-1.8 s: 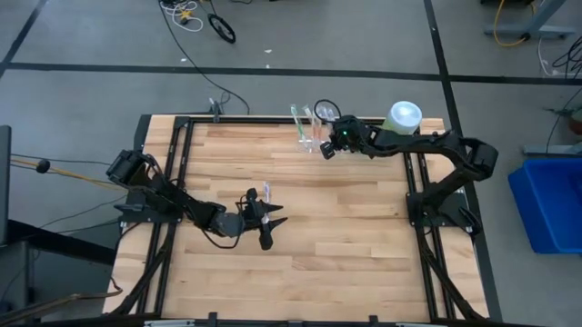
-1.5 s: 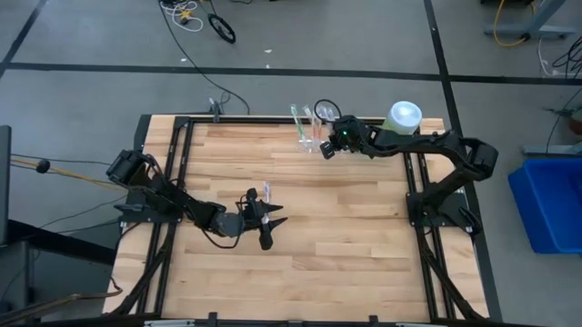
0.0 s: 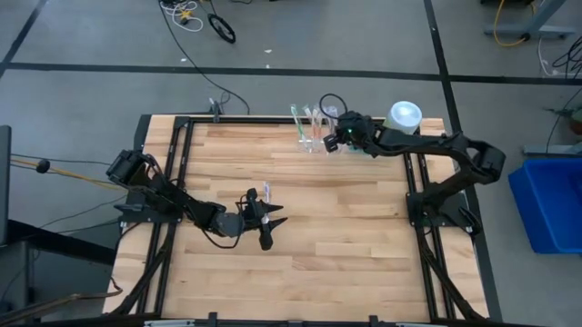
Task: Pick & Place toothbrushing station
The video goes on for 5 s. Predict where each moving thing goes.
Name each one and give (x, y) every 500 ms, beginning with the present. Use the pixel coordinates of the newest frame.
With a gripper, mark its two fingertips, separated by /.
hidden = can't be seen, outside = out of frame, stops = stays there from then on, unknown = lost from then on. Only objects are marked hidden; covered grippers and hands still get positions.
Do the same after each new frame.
robot's left gripper: (283, 208)/(287, 218) (283, 208)/(287, 218) (283, 208)/(287, 218) (283, 209)/(287, 218) (283, 209)/(287, 218) (283, 208)/(287, 218) (261, 197)/(266, 205) (255, 197)/(263, 205) (262, 194)/(271, 200) (267, 195)/(274, 200) (270, 195)/(274, 198)
robot's right gripper: (337, 128)/(337, 128) (335, 128)/(337, 127) (330, 120)/(337, 116) (332, 125)/(333, 125) (331, 126)/(334, 125) (323, 137)/(332, 131) (297, 206)/(300, 196) (288, 235)/(290, 227) (287, 232)/(289, 226) stops

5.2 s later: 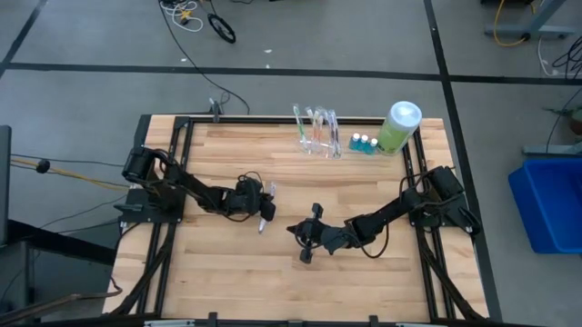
wrapped purple toothbrush: (267, 208) (272, 203) (281, 207) (275, 208) (272, 211) (276, 212) (282, 211) (302, 214) (338, 183) (354, 142) (345, 136)
robot's left gripper: (271, 196)/(273, 198) (280, 194)/(280, 194) (288, 198)/(288, 198) (279, 197)/(279, 197) (278, 200)/(278, 200) (280, 204)/(280, 204) (277, 201)/(281, 211) (264, 192)/(271, 205) (269, 193)/(276, 203) (280, 199)/(287, 208) (281, 199)/(287, 209)
robot's right gripper: (287, 229)/(287, 229) (288, 230)/(289, 226) (296, 221)/(300, 213) (280, 220)/(284, 207) (270, 218)/(273, 206) (269, 210)/(270, 208) (274, 213)/(274, 212) (294, 216)/(295, 215) (334, 181)/(335, 181) (347, 138)/(348, 137) (340, 131)/(342, 130)

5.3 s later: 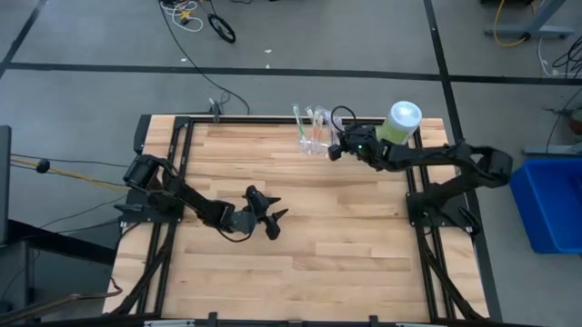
robot's left gripper: (281, 199)/(287, 209) (281, 199)/(287, 209) (281, 199)/(287, 209) (281, 197)/(287, 208) (250, 176)/(253, 188) (234, 171)/(236, 181) (234, 171)/(237, 181) (235, 171)/(237, 181) (234, 174)/(236, 184) (221, 180)/(221, 180) (224, 182)/(224, 182)
robot's right gripper: (338, 133)/(339, 133) (336, 139)/(337, 139) (333, 140)/(340, 137) (337, 141)/(347, 136) (343, 158)/(345, 151) (354, 192)/(354, 191) (373, 191)/(373, 191) (369, 192)/(369, 192) stops

